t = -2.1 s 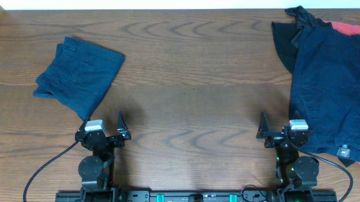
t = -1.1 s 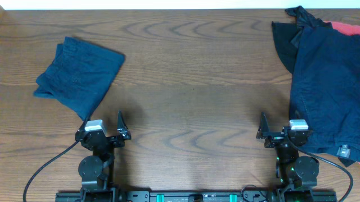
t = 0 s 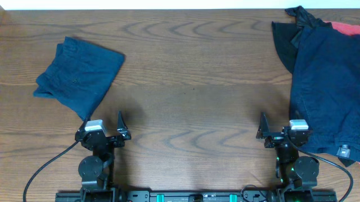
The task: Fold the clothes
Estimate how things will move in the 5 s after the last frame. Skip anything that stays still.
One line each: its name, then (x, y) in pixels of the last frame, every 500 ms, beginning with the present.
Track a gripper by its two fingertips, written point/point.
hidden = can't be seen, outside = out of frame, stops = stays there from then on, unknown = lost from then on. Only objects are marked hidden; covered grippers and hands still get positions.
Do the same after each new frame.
navy shorts with waist label: (332, 93) (332, 93) (332, 93) (332, 92) (334, 90) (336, 88) (316, 95) (290, 99) (269, 96) (256, 94) (255, 94)
robot's left gripper: (90, 116)/(120, 112) (94, 118)/(123, 115) (93, 110)/(123, 106) (97, 112)/(125, 108) (97, 112)/(125, 108) (97, 111)/(125, 107) (97, 111)/(125, 107) (97, 111)/(125, 107) (115, 105)/(141, 104) (163, 102)/(185, 104) (181, 104)/(195, 103)
robot's right gripper: (263, 112)/(294, 111) (267, 114)/(298, 115) (279, 105)/(311, 109) (284, 117)/(313, 123) (294, 121)/(303, 123) (306, 110)/(306, 110) (273, 107)/(273, 107) (201, 85)/(204, 84) (218, 78)/(244, 75) (275, 86)/(303, 94) (279, 89)/(308, 99)

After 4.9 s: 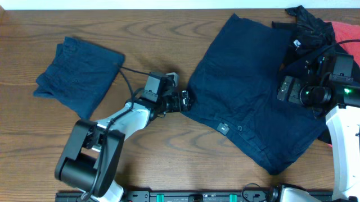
navy shorts with waist label: (256, 94) (249, 93) (207, 79) (198, 76) stops
robot's left gripper: (176, 102)/(194, 101) (181, 99)/(182, 99) (134, 59)/(156, 51) (131, 129)/(154, 117) (146, 134)/(162, 119) (153, 142)/(164, 128) (152, 132)/(152, 132) (152, 133)/(152, 132) stops
robot's right gripper: (279, 89)/(307, 98) (281, 90)/(310, 100) (280, 92)/(309, 101) (280, 96)/(309, 106) (279, 98)/(308, 110) (280, 99)/(306, 116) (274, 112)/(297, 131) (257, 123)/(273, 144) (260, 121)/(265, 130) (263, 128)/(263, 128) (265, 122)/(265, 122)

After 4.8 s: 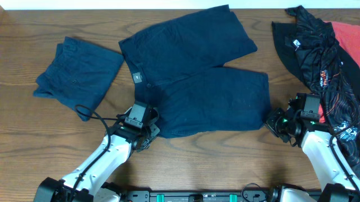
navy shorts with waist label: (196, 76) (195, 77) (197, 82) (201, 90) (207, 102) (199, 102) (192, 102) (192, 101) (192, 100) (192, 99) (204, 104)
robot's left gripper: (152, 133)/(153, 133) (153, 136)/(153, 135) (155, 139)/(156, 138) (150, 145)/(150, 145) (132, 129)/(132, 129) (125, 112)/(126, 111) (123, 104)/(125, 103) (109, 92)/(120, 85) (126, 103)/(138, 98) (130, 101)/(142, 97) (134, 97)/(149, 93)
robot's right gripper: (265, 120)/(266, 122) (265, 123)/(265, 123) (273, 126)/(273, 126) (299, 114)/(299, 114) (294, 76)/(294, 76) (253, 46)/(253, 46) (241, 54)/(241, 54) (248, 55)/(258, 56) (249, 91)/(254, 92) (254, 106)/(257, 106) (268, 124)/(272, 126)

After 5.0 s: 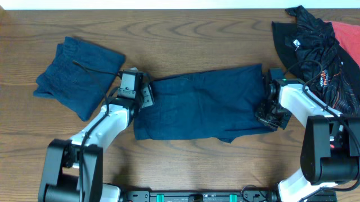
navy shorts with waist label: (204, 104) (204, 104) (209, 105) (211, 106) (200, 104) (188, 100) (185, 95) (189, 88) (193, 81) (203, 80) (214, 82)
robot's left gripper: (134, 97)/(149, 93) (127, 107)/(150, 101) (144, 111)/(156, 106) (152, 115)/(152, 115) (149, 99)/(149, 98) (148, 86)/(148, 86) (142, 78)/(142, 78) (141, 74)/(141, 74) (168, 64)/(168, 64) (198, 63)/(199, 63) (208, 69)/(209, 69)
robot's right gripper: (268, 124)/(272, 126) (265, 84)/(282, 90) (258, 86)/(273, 89) (235, 91)/(235, 91) (199, 109)/(199, 109) (171, 118)/(171, 118) (225, 92)/(225, 92) (231, 108)/(231, 108) (226, 108)/(226, 108) (219, 115)/(219, 115) (220, 118)/(220, 118)

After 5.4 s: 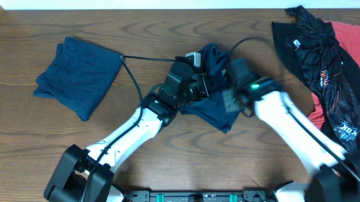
navy shorts with waist label: (219, 90) (223, 96) (219, 98) (219, 99) (218, 105) (216, 111) (217, 110) (216, 108) (213, 98) (211, 92) (211, 91)
robot's left gripper: (216, 79)/(216, 79) (229, 93)/(242, 95) (178, 63)/(190, 61) (184, 91)/(190, 90) (188, 127)/(189, 127) (177, 110)/(195, 110) (175, 67)/(190, 69) (176, 86)/(189, 88) (175, 104)/(188, 105) (170, 73)/(192, 76) (175, 65)/(196, 71)
robot's right gripper: (234, 99)/(239, 99) (254, 83)/(258, 83) (241, 94)/(244, 94) (238, 106)/(241, 106) (235, 88)/(239, 88) (242, 74)/(250, 73) (227, 108)/(233, 108) (226, 135)/(232, 135) (234, 108)/(245, 109) (241, 86)/(256, 84) (241, 91)/(257, 89)

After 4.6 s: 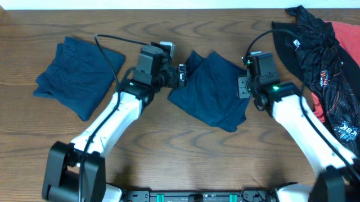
navy shorts with waist label: (211, 91) (211, 91) (211, 91) (208, 90) (122, 58) (90, 61) (86, 70) (81, 75) (78, 74) stops
folded navy garment: (80, 77) (80, 77) (80, 77) (80, 77) (79, 77) (76, 80) (74, 82) (72, 84) stops
robot's left gripper: (166, 66)/(189, 70) (178, 64)/(198, 70) (189, 73)/(206, 79) (194, 78)/(195, 78) (111, 35)/(112, 35) (59, 62)/(60, 61) (37, 80)/(54, 69) (74, 62)/(97, 53) (121, 87)/(147, 85) (101, 95)/(133, 96) (98, 115)/(131, 117)
robot's right gripper: (241, 82)/(256, 81) (241, 93)/(258, 90) (241, 93)/(258, 91) (241, 93)/(258, 91) (243, 94)/(260, 92) (243, 94)/(260, 93) (243, 96)/(260, 94) (243, 84)/(263, 85) (253, 89)/(279, 92) (271, 99)/(305, 101) (273, 120)/(307, 122)

